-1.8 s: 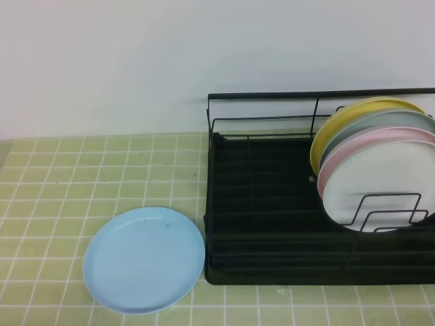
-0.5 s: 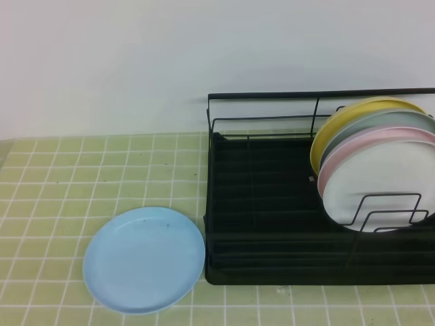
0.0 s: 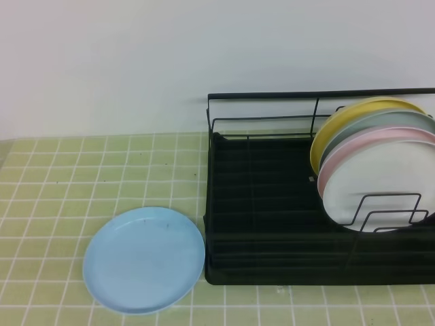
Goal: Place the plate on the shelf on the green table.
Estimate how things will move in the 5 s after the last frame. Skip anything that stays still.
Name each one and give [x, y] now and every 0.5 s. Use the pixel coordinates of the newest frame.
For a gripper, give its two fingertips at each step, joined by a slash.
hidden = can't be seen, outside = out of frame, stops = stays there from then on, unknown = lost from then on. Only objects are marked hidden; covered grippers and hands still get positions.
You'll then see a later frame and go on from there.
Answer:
light blue plate: [144, 260] [144, 260] [144, 260] [144, 260] [144, 260] [144, 260] [144, 260] [140, 262] [125, 246] [165, 169] [338, 108]
left gripper: outside outside [48, 219]/[20, 224] [69, 221]/[38, 223] [91, 238]/[61, 240] [102, 254]/[76, 257] [99, 262]/[81, 263] [90, 265]/[79, 264] [75, 239]/[65, 237] [97, 151]/[92, 153] [239, 72]/[238, 82]

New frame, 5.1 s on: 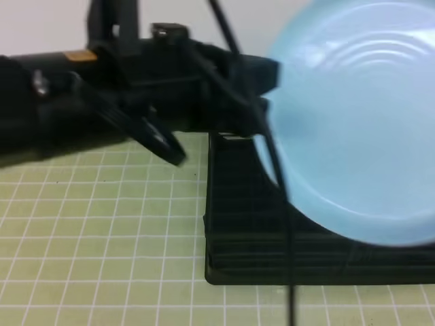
light blue plate: [385, 114] [434, 134] [434, 129] [426, 94] [419, 102] [409, 131] [402, 153] [404, 172] [406, 176] [396, 183] [387, 201]
left gripper: [280, 71]/[279, 81] [361, 65]/[353, 75] [434, 85]/[364, 56] [309, 25]/[284, 16] [170, 86]/[167, 90] [89, 198]/[93, 206] [69, 225]/[77, 233] [58, 221]/[67, 230] [56, 222]/[65, 230] stops
right gripper: outside outside outside outside outside [413, 105]/[411, 91] [408, 118]/[405, 105] [405, 137]/[404, 124] [403, 140]/[404, 129] [398, 147]/[401, 136] [396, 170]/[398, 139]

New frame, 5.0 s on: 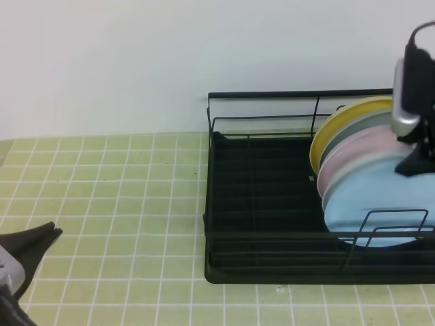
left gripper: [54, 223]/[62, 231] [62, 224]/[70, 232] [70, 225]/[79, 233] [79, 225]/[88, 234] [81, 225]/[90, 233] [84, 223]/[92, 232] [84, 223]/[92, 231] [21, 287]/[27, 292] outside outside outside

